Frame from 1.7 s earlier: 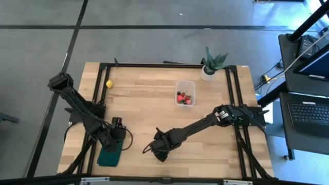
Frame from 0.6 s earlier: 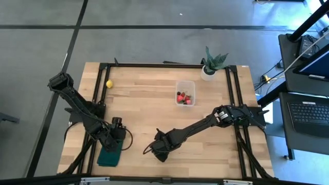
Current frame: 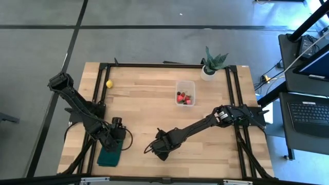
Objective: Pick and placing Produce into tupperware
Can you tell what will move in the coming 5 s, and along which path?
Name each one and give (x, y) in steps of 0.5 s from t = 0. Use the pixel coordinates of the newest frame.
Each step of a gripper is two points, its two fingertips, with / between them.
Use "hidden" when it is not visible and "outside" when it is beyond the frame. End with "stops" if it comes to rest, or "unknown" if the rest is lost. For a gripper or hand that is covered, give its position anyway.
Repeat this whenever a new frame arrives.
robot's left gripper: (124, 131)/(123, 141) (124, 131)/(123, 141) (124, 131)/(123, 141) (124, 132)/(122, 142) (124, 132)/(123, 141) (123, 133)/(122, 143) (123, 133)/(122, 143) (123, 133)/(122, 142) (126, 130)/(125, 140) (129, 131)/(129, 141) (136, 130)/(137, 140)
robot's right gripper: (165, 149)/(171, 141) (166, 148)/(170, 142) (166, 147)/(170, 143) (166, 139)/(169, 135) (172, 105)/(176, 102) (183, 98)/(187, 95) (181, 100)/(184, 97) (181, 98)/(185, 95) (187, 93)/(193, 88) (202, 85)/(209, 79) (205, 95)/(210, 89)

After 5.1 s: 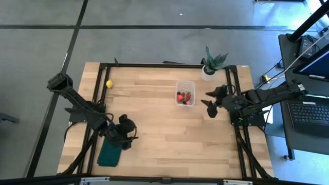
robot's left gripper: (137, 128)/(139, 137) (127, 108)/(131, 115) (117, 82)/(125, 86) (113, 78)/(121, 81) (113, 78)/(122, 82) (112, 77)/(124, 81) (110, 79)/(121, 80) (107, 82)/(118, 84) (104, 85)/(115, 87) (104, 82)/(115, 84) (101, 86)/(112, 87)

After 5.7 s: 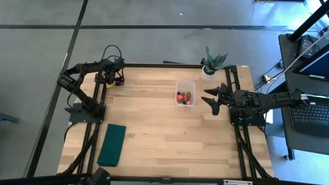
yellow lemon: (109, 84) (110, 84) (110, 83) (110, 84) (109, 84) (109, 85) (118, 85) (143, 84) (168, 83) (180, 87) (182, 92)
robot's left gripper: (104, 84)/(115, 85) (104, 84)/(115, 85) (106, 84)/(116, 84) (107, 84)/(114, 84) (107, 84)/(114, 85) (107, 86)/(113, 87) (118, 86)/(124, 86) (150, 77)/(152, 78) (171, 79)/(173, 82) (184, 86)/(187, 89) (181, 90)/(184, 94)

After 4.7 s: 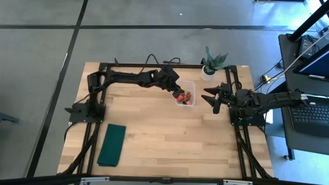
yellow lemon: (181, 89) (182, 94) (183, 102) (181, 101) stops
robot's left gripper: (181, 88)/(184, 91) (181, 90)/(184, 94) (182, 92)/(185, 96) (179, 74)/(180, 82) (143, 65)/(147, 74) (124, 66)/(128, 73) (115, 71)/(119, 78) (117, 77)/(122, 84) (122, 80)/(126, 86) stops
robot's right gripper: (202, 96)/(204, 89) (202, 96)/(204, 90) (202, 96)/(204, 90) (202, 93)/(204, 87) (202, 86)/(206, 77) (209, 56)/(217, 51) (214, 68)/(221, 64) (213, 77)/(219, 73) stops

